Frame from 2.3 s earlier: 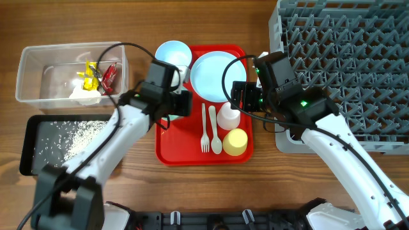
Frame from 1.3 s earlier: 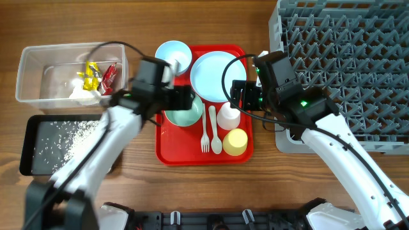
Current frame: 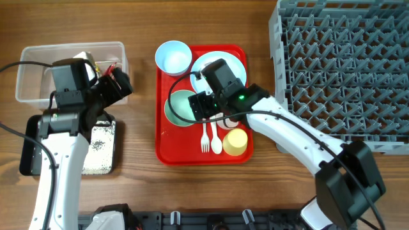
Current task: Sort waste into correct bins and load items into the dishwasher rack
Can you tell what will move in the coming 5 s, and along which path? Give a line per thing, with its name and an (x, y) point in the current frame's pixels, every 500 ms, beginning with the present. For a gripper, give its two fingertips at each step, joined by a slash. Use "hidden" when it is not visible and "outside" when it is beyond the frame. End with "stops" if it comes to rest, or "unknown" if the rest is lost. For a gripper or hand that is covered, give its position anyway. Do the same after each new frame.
green bowl: (183, 108) (183, 108) (183, 108) (185, 112) (210, 82) hidden hidden hidden (364, 28) (365, 31) (349, 46)
robot's left gripper: (98, 92)/(126, 77) (84, 97)/(108, 75) (84, 97)/(108, 75) (84, 97)/(108, 75) (84, 97)/(108, 75) (84, 97)/(108, 75) (81, 98)/(105, 75) stops
robot's right gripper: (191, 105)/(215, 95) (191, 105)/(207, 97) (197, 107)/(203, 104) (201, 103)/(202, 103) (234, 72)/(234, 72) (339, 25)/(339, 25) outside (388, 13)/(388, 13) (370, 17)/(370, 17) (369, 19)/(369, 19) (334, 23)/(343, 18)

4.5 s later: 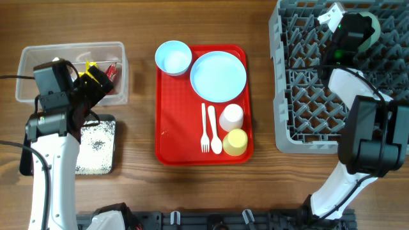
green bowl: (365, 31) (349, 46) (345, 50) stops
robot's left gripper: (81, 98)/(105, 75) (81, 98)/(105, 75) (81, 98)/(105, 75) (81, 98)/(105, 75) (82, 100)/(106, 77) (82, 100)/(106, 78) (81, 105)/(106, 83) (78, 108)/(103, 85) stops
robot's right gripper: (369, 19)/(369, 19) (334, 23)/(343, 18) (302, 33)/(329, 23) (288, 23)/(327, 14) (247, 57)/(281, 45) (195, 64)/(221, 49) (162, 60)/(183, 50) (171, 57)/(188, 51) (181, 58)/(191, 55) (186, 56)/(193, 55) (190, 55)/(190, 55)

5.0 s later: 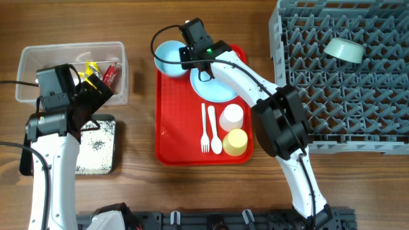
light blue bowl: (173, 59) (180, 55) (228, 19) (271, 14) (314, 9) (337, 11) (332, 21) (338, 21) (327, 22) (313, 27) (300, 34)
robot's right gripper: (190, 55)/(190, 55) (200, 48)/(200, 48) (257, 12)/(258, 12) (333, 12)/(333, 12) outside (337, 0)/(337, 0) (340, 6)/(340, 6) (344, 10)/(344, 9) (327, 11)/(327, 10) (295, 14)/(301, 8) (268, 19)/(282, 4)

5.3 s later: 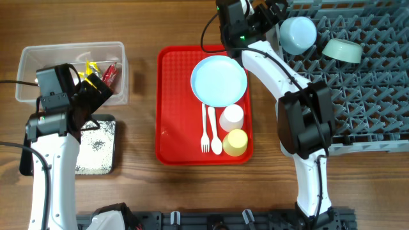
light blue plate: (219, 81) (219, 81) (219, 81) (219, 81) (219, 81) (218, 81) (213, 85) (243, 74) (299, 51) (355, 28) (388, 14)
white plastic fork: (204, 128) (204, 128) (204, 128) (204, 128) (204, 128) (204, 128) (204, 137) (203, 142) stops
white plastic spoon: (215, 130) (215, 130) (215, 130) (215, 130) (215, 130) (215, 130) (221, 153) (225, 167) stops
robot's right gripper: (269, 18)/(287, 3) (284, 13)/(319, 2) (255, 60)/(278, 54) (227, 77)/(242, 76) (230, 93)/(238, 95) (232, 92)/(244, 95) (236, 91)/(236, 91) (239, 80)/(239, 80) (262, 42)/(262, 42) (383, 28)/(384, 28) outside

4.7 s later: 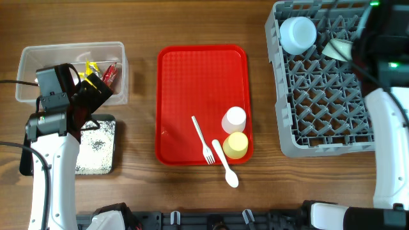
light blue plate: (377, 19) (396, 11) (387, 16) (380, 23) (378, 30) (380, 33) (380, 40) stops
robot's right gripper: outside outside outside (408, 15)/(408, 15) (393, 21)/outside (391, 16)/outside outside (238, 81)/(270, 72) (217, 124)/(248, 117) (221, 137)/(246, 134) (224, 141)/(244, 139)

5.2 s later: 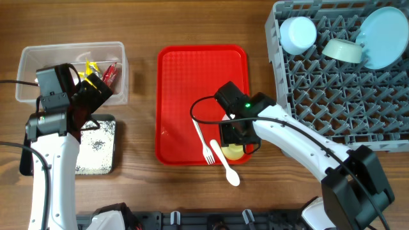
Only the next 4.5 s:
yellow cup: (233, 146) (236, 146) (235, 146) (234, 146) (234, 146) (236, 147) (242, 137) (280, 123) (315, 113) (332, 107)
robot's right gripper: (225, 141)/(244, 139) (228, 135)/(247, 132) (226, 127)/(249, 123) (224, 141)/(247, 138) (224, 146)/(246, 143) (225, 146)/(246, 144) (228, 139)/(250, 136) (275, 117)/(299, 121) (317, 103)/(341, 113) (335, 97)/(356, 109)

